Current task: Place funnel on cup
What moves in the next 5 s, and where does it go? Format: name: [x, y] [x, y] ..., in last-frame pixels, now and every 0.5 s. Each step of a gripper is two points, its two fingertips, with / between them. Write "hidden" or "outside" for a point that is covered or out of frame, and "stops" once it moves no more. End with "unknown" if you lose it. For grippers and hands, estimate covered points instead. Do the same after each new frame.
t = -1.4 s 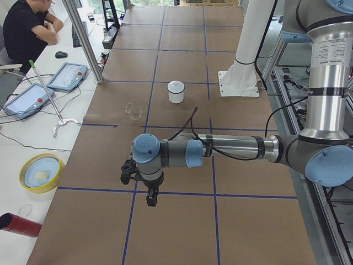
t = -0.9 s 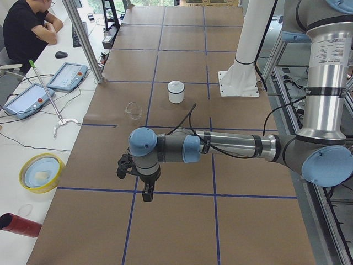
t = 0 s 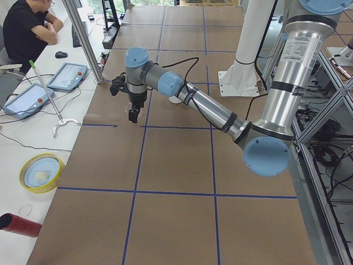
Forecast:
robot's left gripper: [135, 123]/[141, 109] [140, 95]/[146, 83] [152, 90]/[158, 79] [167, 87]/[170, 77] [173, 87]/[174, 78] [175, 88]/[177, 80] [176, 88]/[177, 82] [177, 86]/[178, 83] [177, 85]/[178, 81] [174, 79]/[175, 76] [173, 89]/[174, 86]

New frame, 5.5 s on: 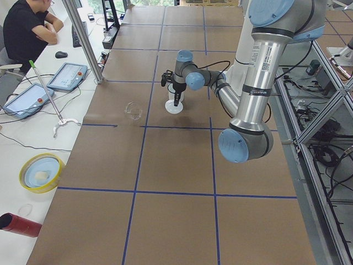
white round lid: [174, 107] [174, 111] [174, 115] stops
clear glass funnel: [133, 111] [133, 111] [133, 111] [133, 111] [133, 111] [133, 111] [133, 111] [131, 109] [127, 98] [137, 84] [153, 75]
robot's left gripper: [176, 106]/[177, 102] [175, 115]/[176, 111] [174, 114]/[176, 105] [161, 105]/[161, 94] [146, 106]/[143, 94] [138, 107]/[133, 95] [133, 108]/[128, 97] [130, 106]/[128, 101] [124, 91]/[124, 90] [134, 75]/[134, 74] [152, 68]/[151, 67]

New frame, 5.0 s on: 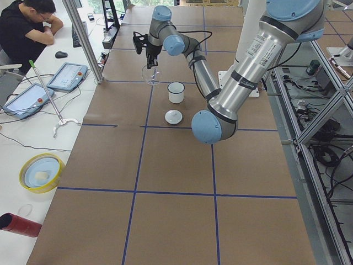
clear glass funnel: [152, 75] [163, 75] [174, 74] [176, 79] [176, 86] stops
robot's left gripper: [150, 69]/[149, 68] [170, 67]/[170, 67] [176, 70]/[176, 70] [176, 75]/[176, 74] [175, 81]/[174, 77] [175, 79]/[174, 71] [165, 70]/[165, 61] [143, 88]/[146, 76] [129, 136]/[136, 121] [140, 185]/[147, 167] [144, 197]/[150, 177]

